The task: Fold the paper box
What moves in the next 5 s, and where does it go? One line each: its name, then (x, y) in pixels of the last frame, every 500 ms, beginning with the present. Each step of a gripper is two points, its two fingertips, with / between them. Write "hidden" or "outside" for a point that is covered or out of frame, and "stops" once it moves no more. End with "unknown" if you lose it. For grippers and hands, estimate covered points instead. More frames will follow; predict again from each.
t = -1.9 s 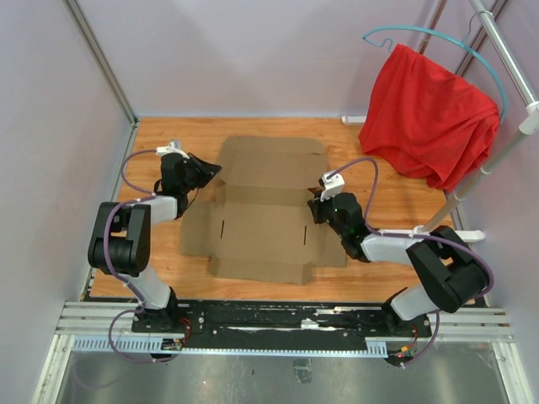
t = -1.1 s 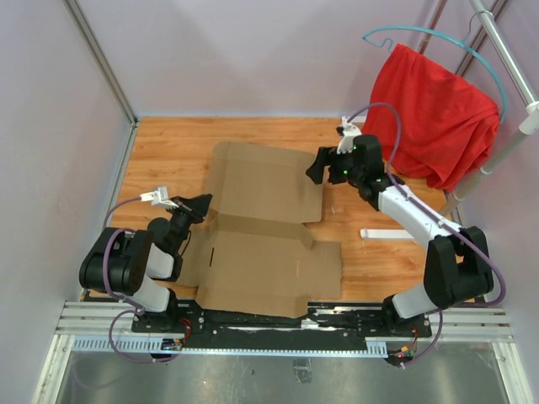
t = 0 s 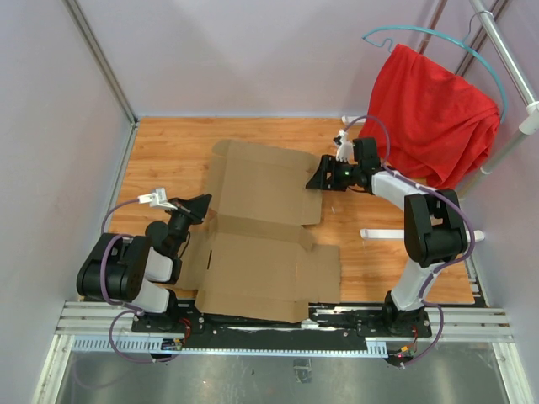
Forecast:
brown cardboard box blank: (259, 233) (259, 221) (273, 227) (274, 221) (274, 210) (271, 213) (270, 215) (273, 215) (275, 215) stops
robot's left gripper: (210, 194)/(210, 194) (206, 184)/(207, 184) (187, 168)/(205, 166) (209, 124)/(231, 124) (218, 123)/(245, 135) (220, 126)/(247, 142) (230, 132)/(251, 148) (243, 150)/(245, 151) (252, 154)/(252, 154) (240, 153)/(240, 153) (238, 156)/(238, 156)
robot's right gripper: (307, 186)/(318, 187) (309, 171)/(309, 171) (313, 169)/(313, 169) (316, 167)/(316, 167) (314, 157)/(314, 157) (311, 160)/(312, 160) (310, 163)/(311, 163) (304, 171)/(316, 163) (312, 172)/(328, 166) (296, 169)/(307, 166) (294, 172)/(301, 169)

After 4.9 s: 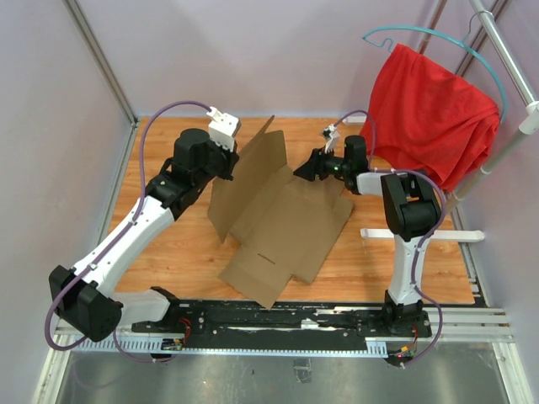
brown cardboard box blank: (276, 217) (276, 217) (276, 217) (274, 216) (272, 219) (270, 223) (268, 226) (267, 227) (267, 227) (265, 228) (260, 229)
robot's left gripper: (238, 156)/(238, 156) (238, 156)/(238, 156) (238, 156)/(238, 156) (243, 159)/(243, 159) (241, 162)/(241, 162) (236, 168)/(236, 168) (233, 170)/(233, 170) (233, 171)/(233, 171) (235, 173)/(235, 173) stops
robot's right gripper: (295, 172)/(302, 169) (284, 172)/(291, 166) (281, 186)/(288, 180) (270, 197)/(277, 189) (284, 183)/(295, 173) (317, 212)/(331, 209) (338, 250)/(344, 250) (336, 250)/(350, 250) (347, 201)/(350, 201) (334, 218)/(336, 218) (320, 232)/(321, 232)

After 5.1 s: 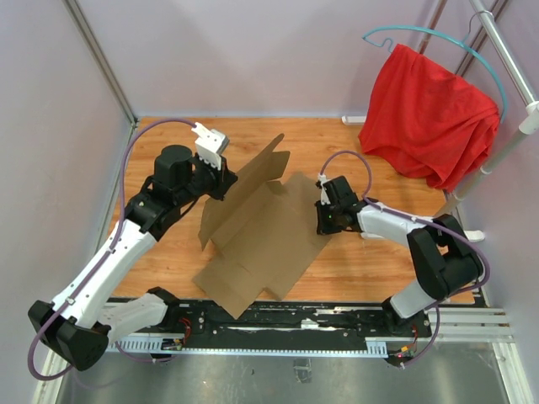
brown cardboard box blank: (259, 229) (259, 229) (259, 229) (259, 229) (259, 229) (257, 228) (256, 227) (255, 226) (251, 224) (247, 223) (243, 222)
robot's left gripper: (237, 176)/(237, 176) (237, 176)/(237, 176) (237, 176)/(237, 176) (237, 176)/(237, 176) (237, 176)/(237, 176) (237, 177)/(237, 177) (238, 177)/(238, 177) (238, 178)/(238, 178) (239, 180)/(239, 180) (242, 182)/(242, 182) (244, 185)/(244, 185)
robot's right gripper: (318, 232)/(319, 232) (335, 210)/(338, 209) (334, 254)/(336, 254) (322, 261)/(323, 260) (316, 259)/(318, 259) (309, 249)/(311, 249) (301, 244)/(303, 243) (305, 263)/(307, 262) (297, 253)/(299, 253) (285, 243)/(287, 242) (271, 234)/(273, 233)

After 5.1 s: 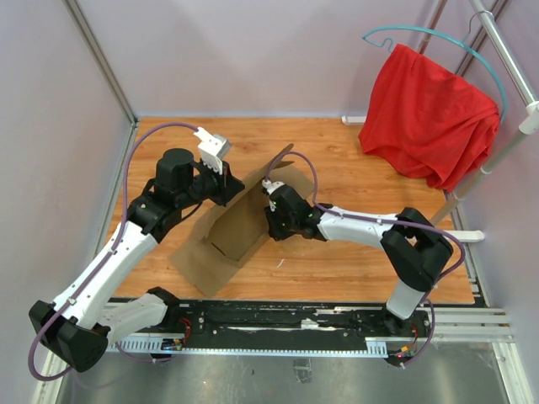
brown cardboard box blank: (243, 221) (247, 223) (252, 223) (252, 224) (252, 224) (253, 225) (253, 225) (253, 225) (258, 224) (278, 217) (309, 231)
robot's left gripper: (244, 185)/(244, 185) (239, 180)/(239, 180) (235, 176)/(235, 176) (233, 176)/(233, 176) (232, 177)/(232, 177) (231, 181)/(231, 181) (228, 180)/(228, 180) (227, 180)/(227, 180) (227, 179)/(227, 179) (206, 173)/(225, 178) (223, 194)/(235, 196)
robot's right gripper: (270, 234)/(274, 232) (278, 250)/(288, 239) (273, 275)/(279, 259) (271, 284)/(277, 267) (266, 271)/(270, 262) (282, 241)/(300, 231) (290, 247)/(312, 246) (285, 247)/(298, 248) (299, 238)/(299, 238) (341, 201)/(342, 201) (332, 183)/(332, 183)

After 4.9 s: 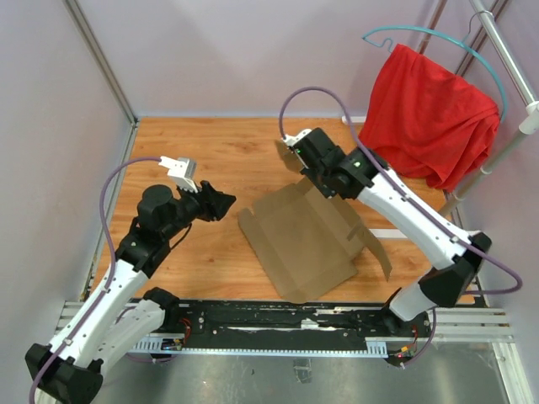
brown cardboard box blank: (310, 231) (303, 231) (305, 232) (302, 241) (302, 242) (303, 246) (305, 246) (303, 247) (303, 247) (296, 245) (282, 254)
robot's left gripper: (223, 193)/(235, 196) (223, 188)/(236, 191) (234, 189)/(248, 192) (228, 169)/(246, 175) (238, 186)/(253, 192) (247, 156)/(258, 162) (256, 159)/(265, 167) (262, 156)/(270, 166) (270, 167)/(271, 168) (267, 168)/(267, 168) (265, 176)/(265, 176)
robot's right gripper: (332, 183)/(333, 183) (335, 187)/(336, 187) (341, 193)/(341, 192) (329, 189)/(330, 189) (328, 194)/(328, 194) (331, 197)/(331, 197) (335, 196)/(335, 196) (331, 198)/(332, 197) (331, 197)/(332, 197) (330, 195)/(330, 195) (324, 201)/(325, 200)

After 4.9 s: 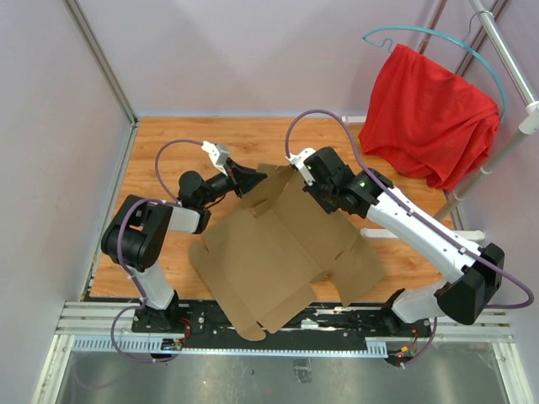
brown cardboard box blank: (284, 252) (274, 271) (270, 287) (285, 255) stops
robot's left gripper: (266, 174)/(266, 174) (256, 189)/(256, 189) (248, 201)/(250, 204) (255, 184)/(257, 186) (256, 202)/(260, 204) (254, 207)/(259, 211) (247, 204)/(254, 208) (242, 187)/(248, 190) (259, 195)/(264, 200) (265, 198)/(270, 204) (275, 197)/(277, 200)
robot's right gripper: (326, 199)/(327, 199) (313, 215)/(313, 214) (306, 221)/(306, 221) (312, 197)/(312, 196) (313, 204)/(314, 204) (313, 205)/(313, 205) (313, 206)/(313, 205) (313, 207)/(313, 206) (312, 208)/(313, 208) (311, 210)/(311, 210) (309, 214)/(309, 213)

